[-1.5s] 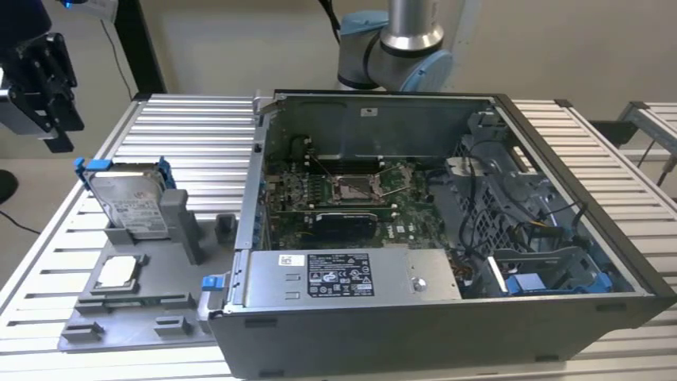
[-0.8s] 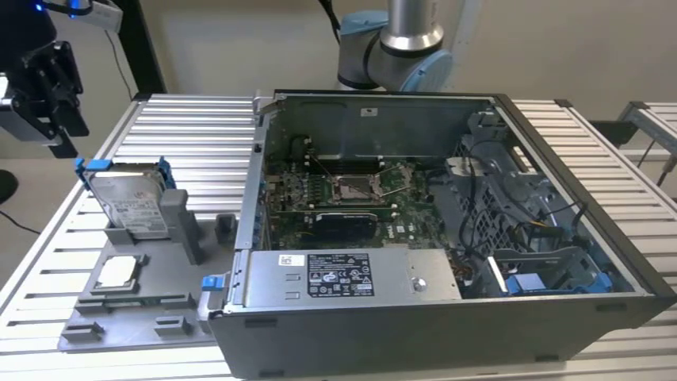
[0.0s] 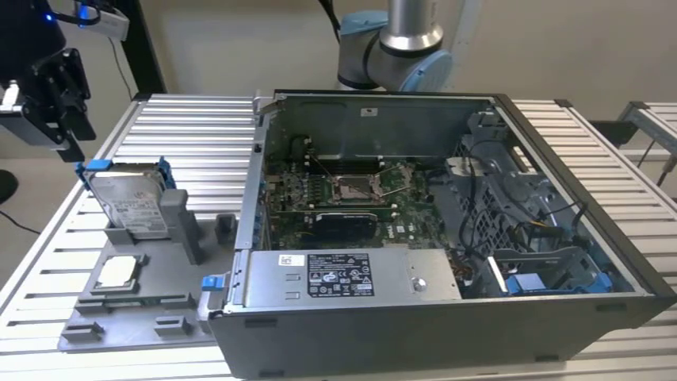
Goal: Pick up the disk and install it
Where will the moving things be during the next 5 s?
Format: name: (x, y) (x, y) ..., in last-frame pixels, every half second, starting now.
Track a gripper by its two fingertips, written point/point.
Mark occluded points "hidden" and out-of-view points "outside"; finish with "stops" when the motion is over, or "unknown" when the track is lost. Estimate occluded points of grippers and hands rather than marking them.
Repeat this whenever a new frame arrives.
gripper: (88, 120)/(64, 165) (92, 123)/(68, 167) (95, 127)/(71, 171) (98, 131)/(75, 174) (102, 134)/(79, 177) (105, 135)/(83, 178) (108, 136)/(87, 178) (109, 138)/(89, 180) (110, 142)/(90, 184) (112, 146)/(92, 188) (114, 150)/(94, 192)

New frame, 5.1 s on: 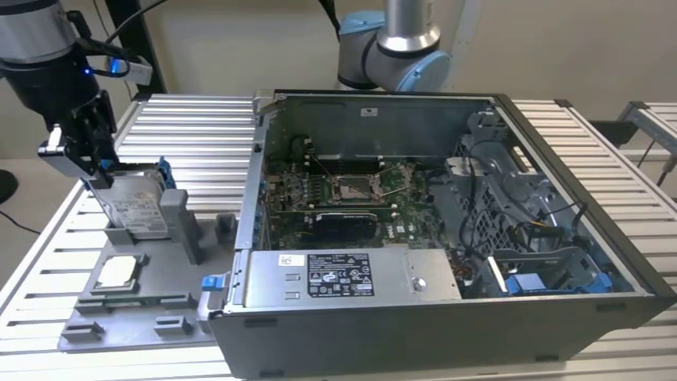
gripper: (114, 151)/(94, 193) (115, 154)/(96, 196) (117, 156)/(97, 198) (117, 156)/(97, 199) (115, 167)/(103, 193) (111, 183)/(111, 183) (111, 183)/(111, 183) (111, 183)/(111, 183) (111, 183)/(111, 183) (111, 182)/(111, 182) (109, 178)/(109, 178)

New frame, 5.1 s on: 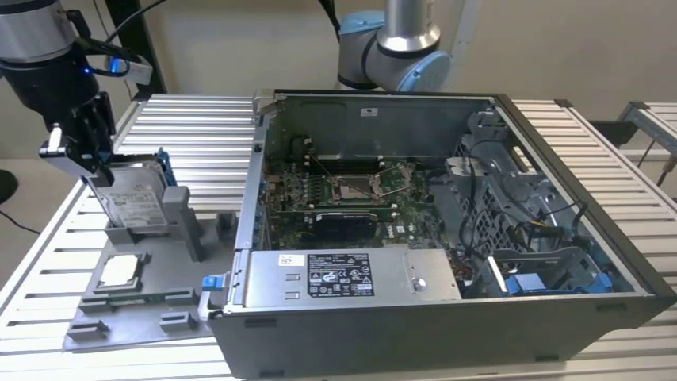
hard disk in blue caddy: (134, 193) (132, 189) (129, 185) (128, 182) (127, 180) (129, 179) (130, 179) (130, 179) (129, 176) (126, 169) (125, 168)
gripper: (108, 177)/(108, 177) (106, 173)/(106, 173) (103, 167)/(103, 167) (100, 162)/(100, 162) (100, 161)/(100, 161) (103, 160)/(103, 160) (104, 160)/(104, 160) (104, 160)/(104, 160) (103, 158)/(103, 158) (99, 150)/(99, 150) (97, 148)/(97, 148)

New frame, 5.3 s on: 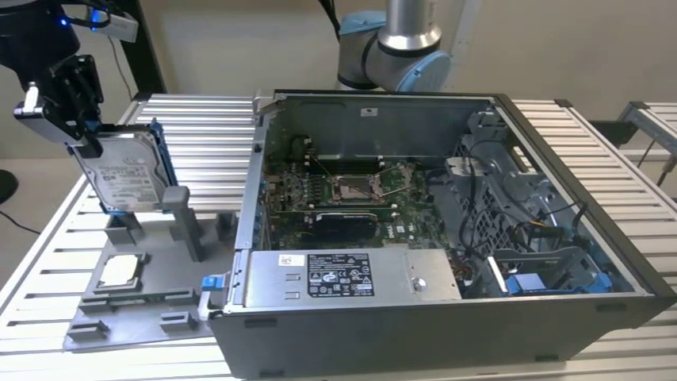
hard disk in blue caddy: (125, 167) (125, 164) (126, 160) (123, 153) (117, 140) (111, 127) (105, 114) (100, 102) (97, 92) (95, 82) (92, 72)
gripper: (97, 148)/(97, 148) (96, 145)/(96, 145) (96, 140)/(96, 140) (96, 133)/(96, 133) (92, 123)/(92, 123) (84, 107)/(84, 107) (76, 90)/(76, 90) (66, 71)/(66, 71) (56, 51)/(56, 51) (46, 30)/(46, 30) (44, 27)/(44, 27)

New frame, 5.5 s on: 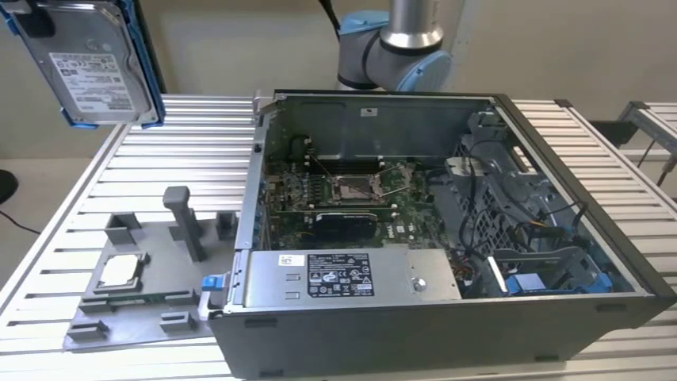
hard disk in blue caddy: (90, 62) (104, 63) (118, 63) (132, 63) (150, 63) (170, 63) (190, 63) (210, 62) (229, 62) (248, 63) (265, 65)
gripper: (52, 27)/(52, 27) (68, 28)/(68, 28) (84, 28)/(84, 28) (102, 29)/(102, 29) (122, 30)/(122, 30) (143, 30)/(143, 30) (166, 31)/(166, 31) (187, 31)/(187, 31) (209, 32)/(209, 32) (229, 34)/(229, 34) (246, 36)/(246, 36)

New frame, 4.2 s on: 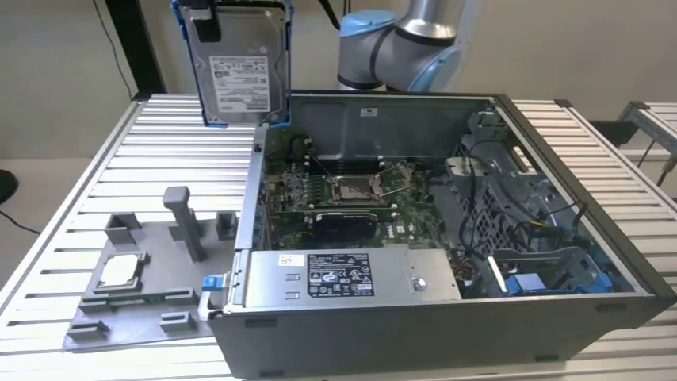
hard disk in blue caddy: (237, 62) (255, 64) (271, 66) (282, 68) (289, 70) (305, 72) (324, 75) (342, 79) (360, 83) (378, 87) (396, 91)
gripper: (217, 33)/(217, 33) (237, 35)/(237, 35) (252, 38)/(252, 38) (259, 38)/(259, 38) (268, 40)/(268, 40) (286, 43)/(286, 43) (305, 46)/(305, 46) (324, 49)/(324, 49) (342, 53)/(342, 53) (361, 58)/(361, 58) (379, 62)/(379, 62)

